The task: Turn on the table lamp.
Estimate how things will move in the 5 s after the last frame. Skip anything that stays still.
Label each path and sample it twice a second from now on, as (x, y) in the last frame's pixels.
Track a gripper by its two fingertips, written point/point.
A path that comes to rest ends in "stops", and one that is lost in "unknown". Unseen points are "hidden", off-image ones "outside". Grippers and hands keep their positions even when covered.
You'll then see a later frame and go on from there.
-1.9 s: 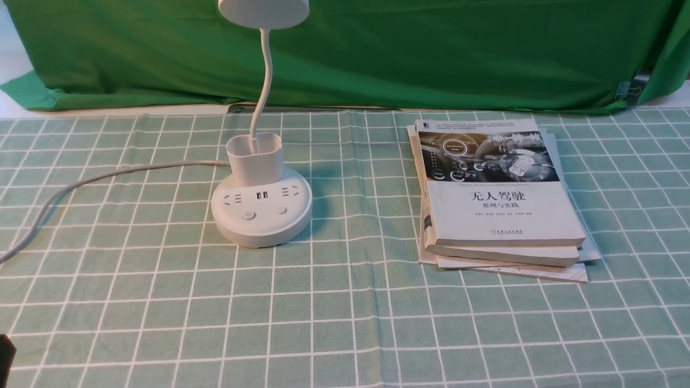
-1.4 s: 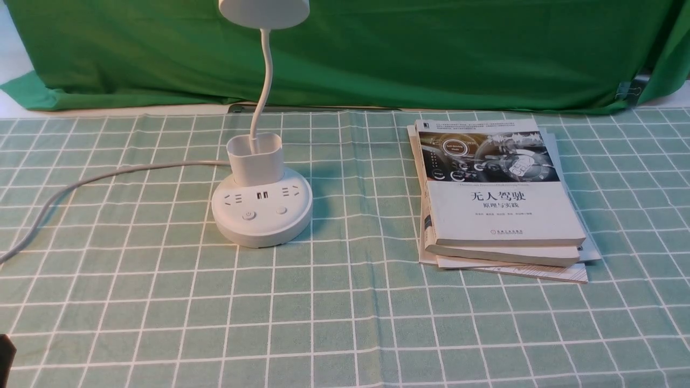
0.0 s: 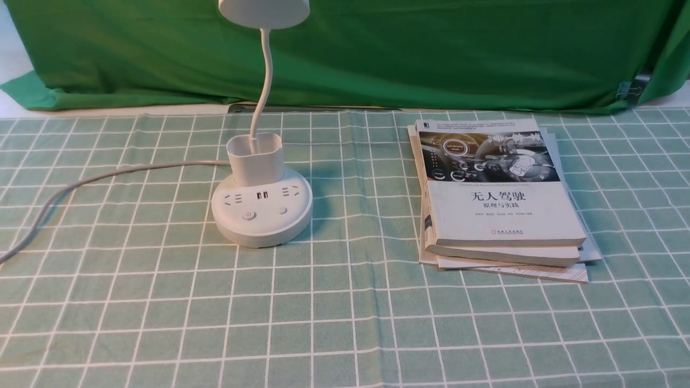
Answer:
black robot gripper: outside outside (222, 212)/(223, 225) (257, 210)/(262, 211) (275, 206)/(280, 207) (277, 204)/(282, 205) (276, 208)/(281, 210) (277, 211)/(283, 212) (279, 209)/(284, 210) (271, 199)/(276, 202) (222, 162)/(225, 175)

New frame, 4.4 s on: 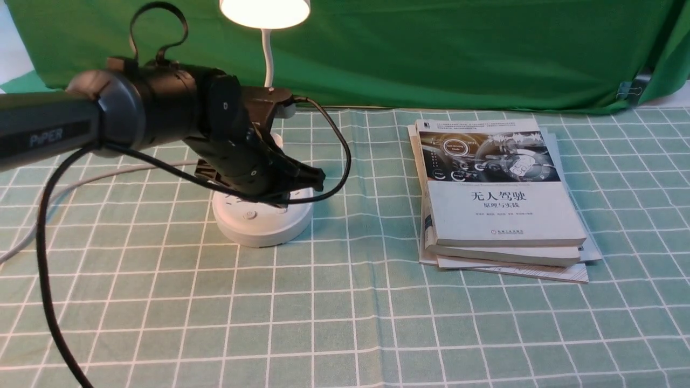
black robot gripper: (280, 206)/(286, 207) (232, 169)/(235, 180) (193, 140)/(195, 158) outside outside outside (11, 346)/(19, 348) stops

